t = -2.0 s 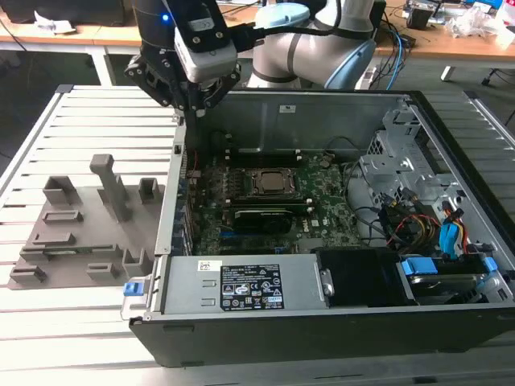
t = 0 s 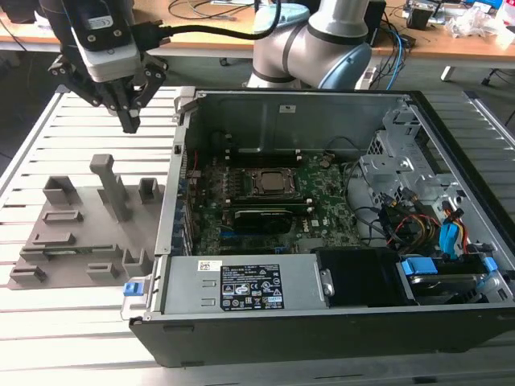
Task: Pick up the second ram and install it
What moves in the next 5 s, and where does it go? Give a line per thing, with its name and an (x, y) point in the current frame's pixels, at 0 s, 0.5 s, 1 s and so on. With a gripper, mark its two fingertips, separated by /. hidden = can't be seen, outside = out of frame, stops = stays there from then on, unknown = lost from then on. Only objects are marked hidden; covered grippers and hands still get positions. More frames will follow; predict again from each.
gripper: (128, 143)/(128, 143) (112, 143)/(111, 143) (88, 144)/(88, 144) (74, 144)/(74, 144) (63, 145)/(63, 145) (55, 151)/(54, 151) (47, 158)/(47, 158) (40, 165)/(40, 165) (36, 170)/(36, 170) stops

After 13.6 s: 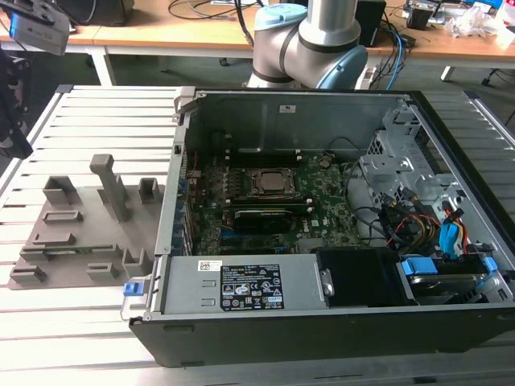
gripper: (25, 171)/(25, 171) (25, 171)/(25, 172) (24, 172)/(24, 172) (24, 172)/(24, 172) (25, 172)/(24, 172) (25, 172)/(25, 172) (25, 172)/(25, 172) (30, 165)/(20, 180) (31, 162)/(18, 182) (33, 164)/(20, 184) (34, 167)/(22, 187)

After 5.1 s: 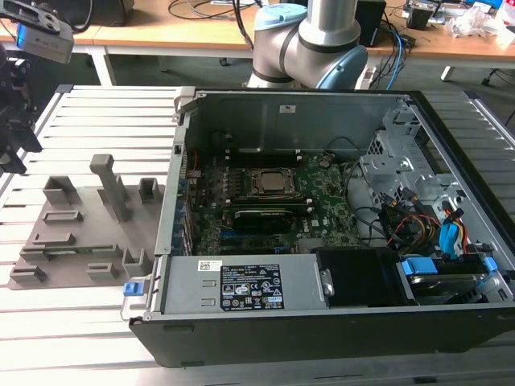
gripper: (35, 167)/(22, 187) (36, 169)/(24, 189) (38, 172)/(25, 192) (40, 175)/(28, 195) (41, 177)/(29, 197) (43, 179)/(31, 198) (44, 181)/(32, 201) (45, 183)/(34, 203) (47, 185)/(35, 204) (48, 187)/(37, 206) (50, 190)/(39, 210)

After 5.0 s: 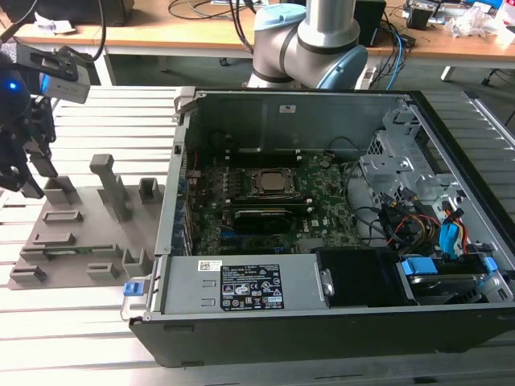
gripper: (50, 190)/(39, 210) (52, 193)/(41, 212) (53, 195)/(43, 214) (55, 197)/(44, 216) (57, 200)/(46, 219) (58, 202)/(48, 220) (60, 204)/(49, 223) (61, 206)/(51, 225) (62, 208)/(53, 227) (64, 210)/(54, 229) (66, 213)/(56, 232)

